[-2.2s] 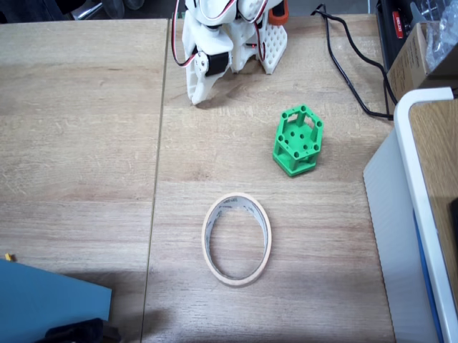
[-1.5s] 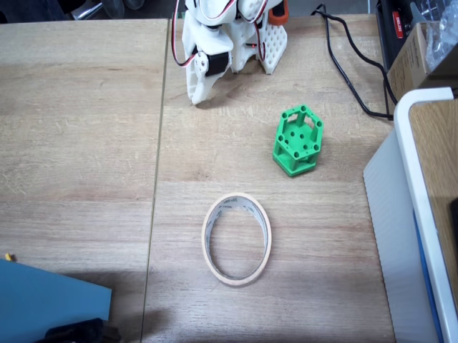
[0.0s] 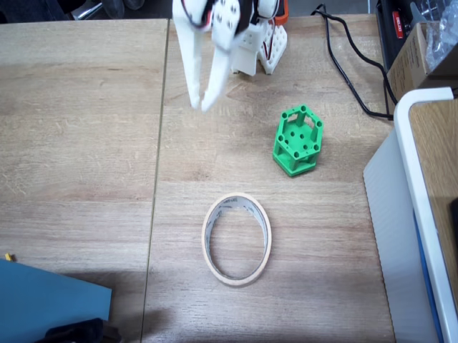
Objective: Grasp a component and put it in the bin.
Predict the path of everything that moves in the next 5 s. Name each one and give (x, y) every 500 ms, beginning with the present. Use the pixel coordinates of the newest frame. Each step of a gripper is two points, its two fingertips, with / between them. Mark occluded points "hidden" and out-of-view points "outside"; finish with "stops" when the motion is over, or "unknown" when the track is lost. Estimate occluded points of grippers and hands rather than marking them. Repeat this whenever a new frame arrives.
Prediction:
green hexagonal plastic component: (298, 141) (298, 141) (298, 141) (298, 141) (298, 141) (298, 141) (298, 141) (298, 141) (290, 142) (271, 146) (253, 177)
gripper: (201, 123)/(202, 123) (239, 136)/(257, 135) (277, 139)/(295, 135) (280, 142)/(297, 143) (269, 110)/(285, 111) (273, 122)/(289, 123) (275, 132)/(291, 134) (273, 131)/(288, 132) (274, 130)/(274, 130) (281, 138)/(281, 138) (285, 144)/(285, 144)

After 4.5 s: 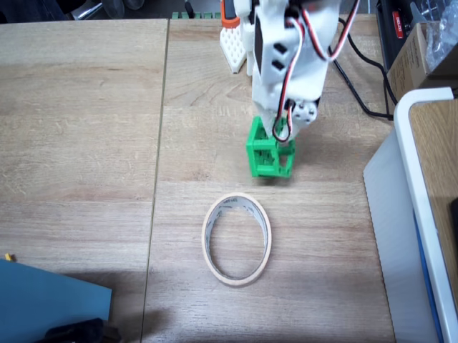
green hexagonal plastic component: (271, 146) (253, 177) (234, 207) (228, 227) (232, 235) (235, 238) stops
gripper: (281, 138)/(281, 138) (285, 144)/(285, 144) (241, 170)/(241, 170) (232, 202)/(232, 202) (233, 205)/(233, 205) (233, 206)/(247, 212) (229, 193)/(235, 195) (173, 137)/(173, 137) (158, 98)/(158, 98) (173, 103)/(173, 103) (180, 107)/(181, 107)

